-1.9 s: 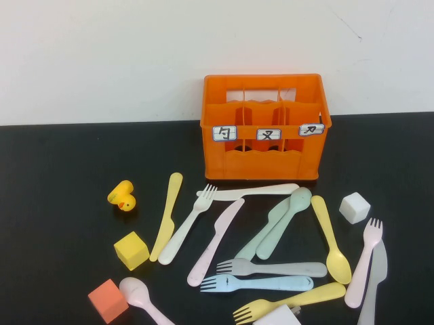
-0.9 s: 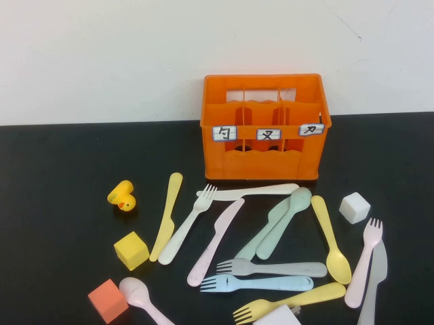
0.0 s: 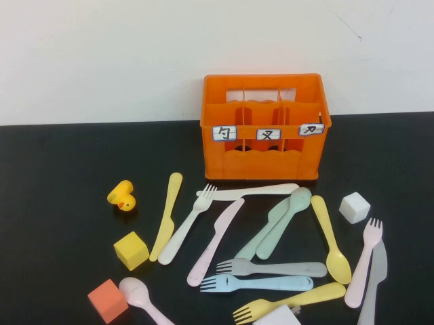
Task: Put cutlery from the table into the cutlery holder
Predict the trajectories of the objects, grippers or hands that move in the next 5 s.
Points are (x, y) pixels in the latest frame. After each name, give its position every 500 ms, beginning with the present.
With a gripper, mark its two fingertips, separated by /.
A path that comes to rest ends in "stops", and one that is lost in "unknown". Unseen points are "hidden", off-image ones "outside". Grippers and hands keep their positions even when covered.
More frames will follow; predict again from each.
pink spoon: (149, 306) (149, 306) (149, 306) (149, 306) hidden (149, 306) (160, 297) (166, 293) (164, 293) (163, 281) (178, 224)
robot's left gripper: outside outside (71, 239)/(71, 239) (129, 294)/(129, 294) (189, 321)/(189, 321) (155, 311)/(174, 297) (154, 312)/(176, 300) (149, 284)/(173, 279) (160, 298)/(182, 293) (168, 291)/(174, 289) (175, 191)/(182, 189)

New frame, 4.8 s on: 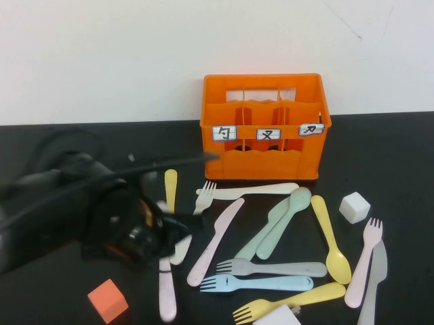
pink spoon: (165, 263) (197, 167) (187, 172) (182, 176) stops
robot's left gripper: (169, 253)/(175, 251) (209, 74)/(209, 74) (187, 97)/(187, 97) (163, 140)/(163, 140) (163, 151)/(163, 151) (64, 151)/(64, 151) (77, 253)/(78, 253) (77, 251)/(78, 251) (61, 255)/(61, 255) outside outside

